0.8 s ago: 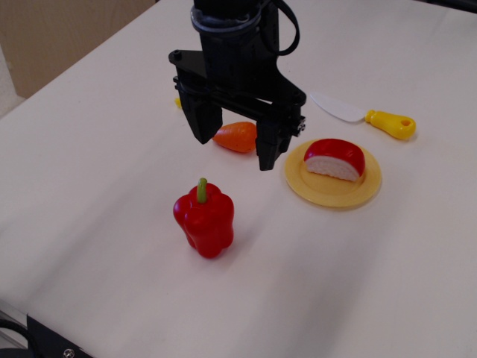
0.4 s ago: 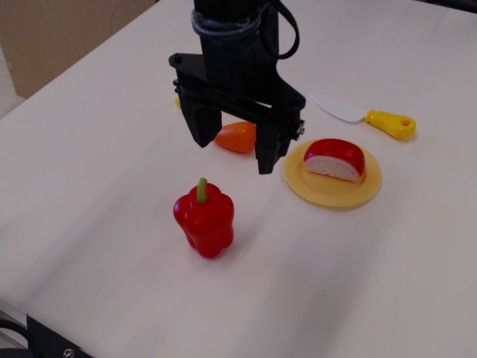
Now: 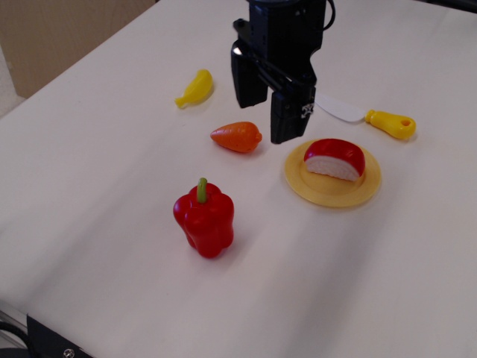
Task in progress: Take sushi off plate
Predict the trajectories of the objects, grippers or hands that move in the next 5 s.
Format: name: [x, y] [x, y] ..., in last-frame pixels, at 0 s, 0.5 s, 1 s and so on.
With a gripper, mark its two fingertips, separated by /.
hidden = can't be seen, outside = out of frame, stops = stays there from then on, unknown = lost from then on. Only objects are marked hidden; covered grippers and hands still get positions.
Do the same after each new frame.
red and white toy sushi: [335, 160] [335, 160] [335, 160] [335, 160] [335, 160] [332, 157] [326, 133] [263, 106] [185, 143] [143, 173] [131, 190]
black robot gripper: [251, 104]/[284, 140] [306, 102]/[308, 136] [342, 107]/[326, 140] [350, 122]/[333, 157] [349, 135]/[332, 172] [342, 144]/[329, 173] [335, 127]/[326, 150] [266, 100]/[267, 123] [185, 136]/[193, 158] [141, 165]/[151, 188] [128, 175]/[139, 202]

